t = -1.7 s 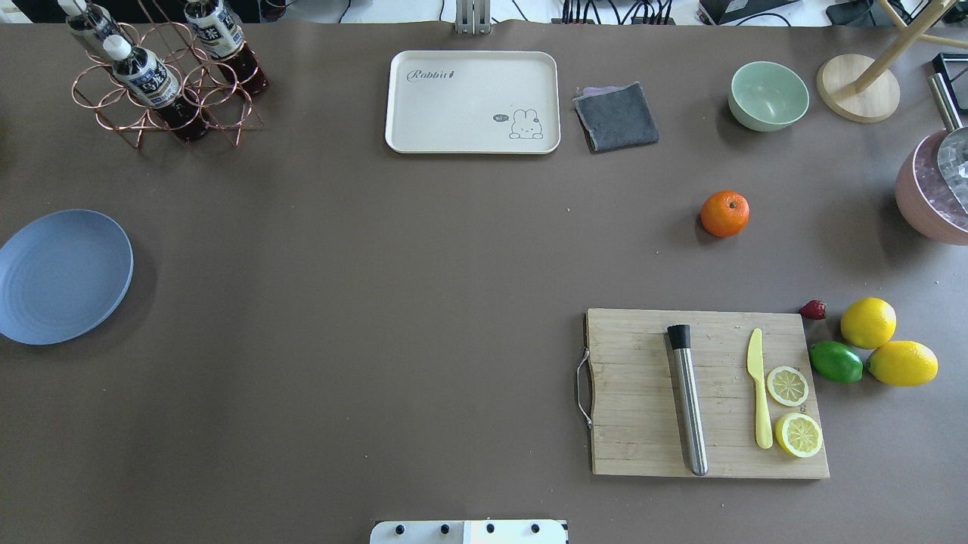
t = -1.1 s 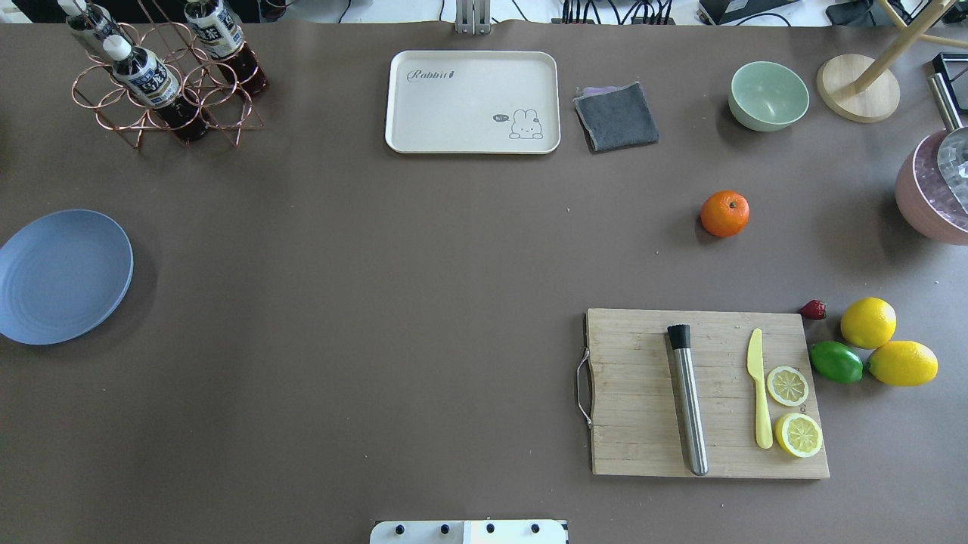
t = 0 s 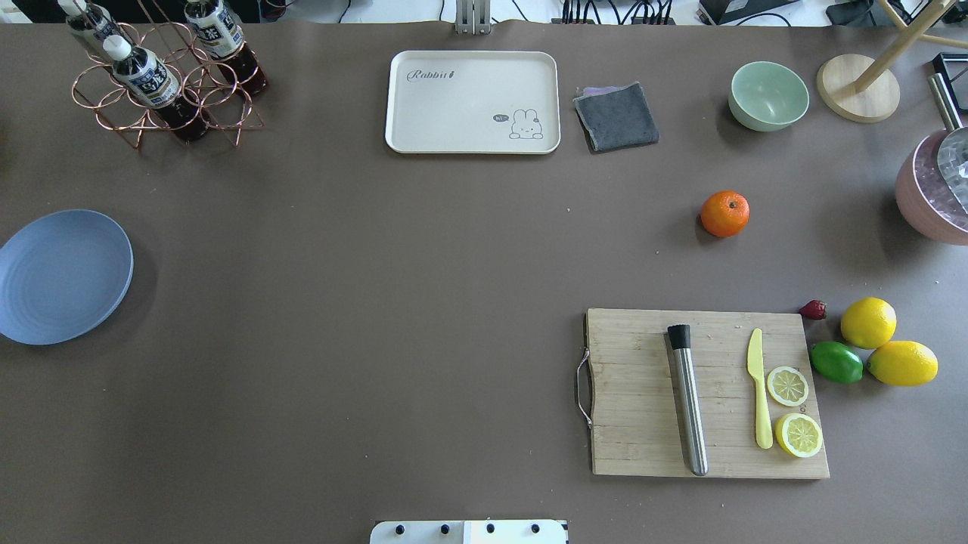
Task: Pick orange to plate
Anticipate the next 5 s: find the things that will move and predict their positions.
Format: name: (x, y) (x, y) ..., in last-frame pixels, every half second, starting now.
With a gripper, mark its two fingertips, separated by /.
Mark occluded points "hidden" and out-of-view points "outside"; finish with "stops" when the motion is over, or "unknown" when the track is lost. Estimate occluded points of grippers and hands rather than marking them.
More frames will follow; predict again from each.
blue plate: (60, 277) (60, 277) (60, 277) (60, 277) (60, 277) (64, 279) (124, 268) (269, 252) (413, 237) (463, 261) (475, 270)
left gripper: outside outside outside outside (9, 277)/(11, 279) (15, 266)/(15, 269) (70, 249)/(70, 252) (209, 244)/(208, 247) (348, 239)/(346, 242) (402, 252)/(401, 255) (360, 234)/(358, 239)

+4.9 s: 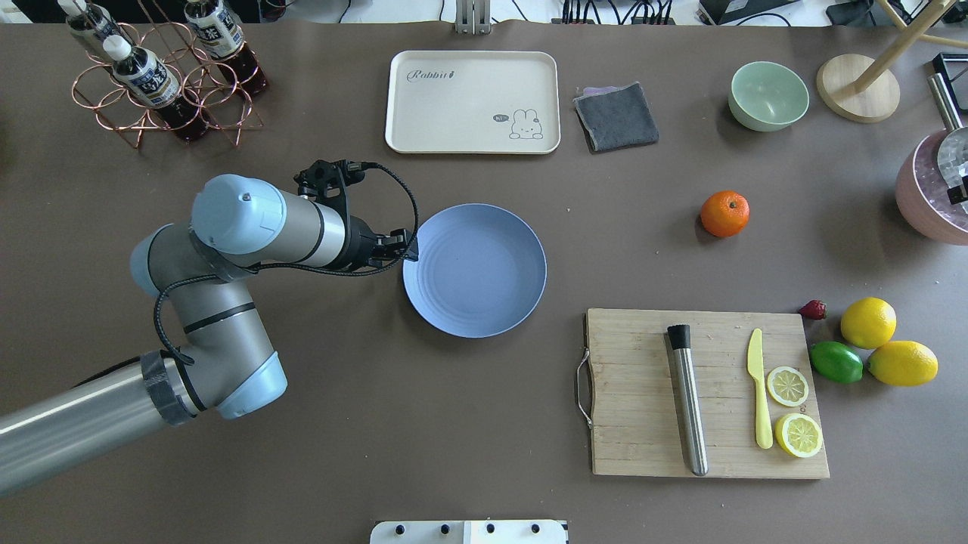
orange: (724, 213) (724, 213) (724, 213) (724, 213) (724, 213) (724, 213) (724, 213) (697, 211) (632, 207) (549, 221) (487, 255)
left gripper: (417, 251)/(416, 255) (216, 193)/(214, 198) (15, 134)/(12, 141) outside outside outside outside outside outside outside outside
right gripper: outside outside (756, 150)/(823, 148) (731, 164)/(796, 161) (721, 184)/(782, 180) (706, 203)/(763, 200) (697, 215)/(752, 211) (668, 215)/(722, 213) (606, 209)/(656, 213) (524, 220)/(572, 230) (462, 250)/(510, 262)

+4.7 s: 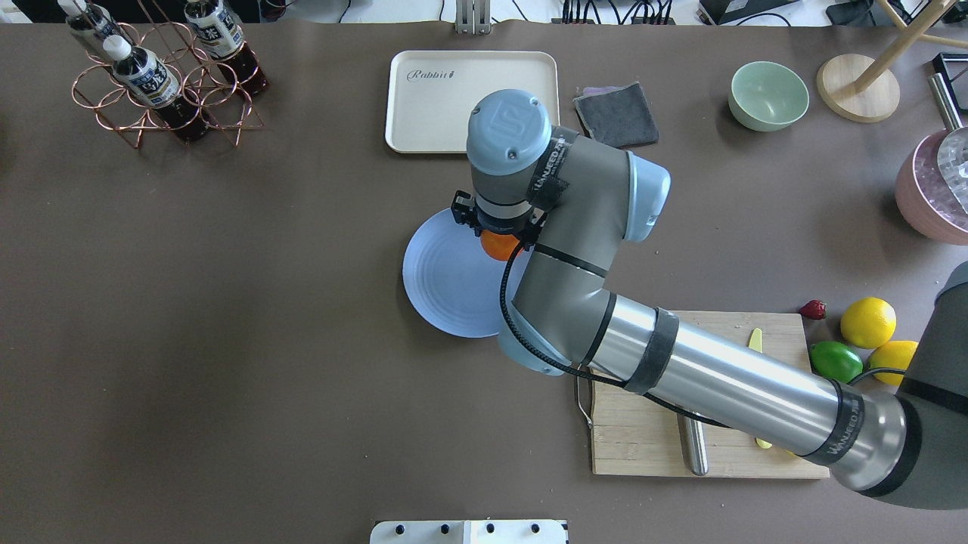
orange: (504, 237) (475, 268) stops
right gripper: (478, 234)/(526, 246) (450, 262)/(497, 274) (443, 264)/(495, 278) (474, 224)/(534, 234) (679, 151)/(747, 156) (858, 145)/(930, 133) outside outside outside outside outside

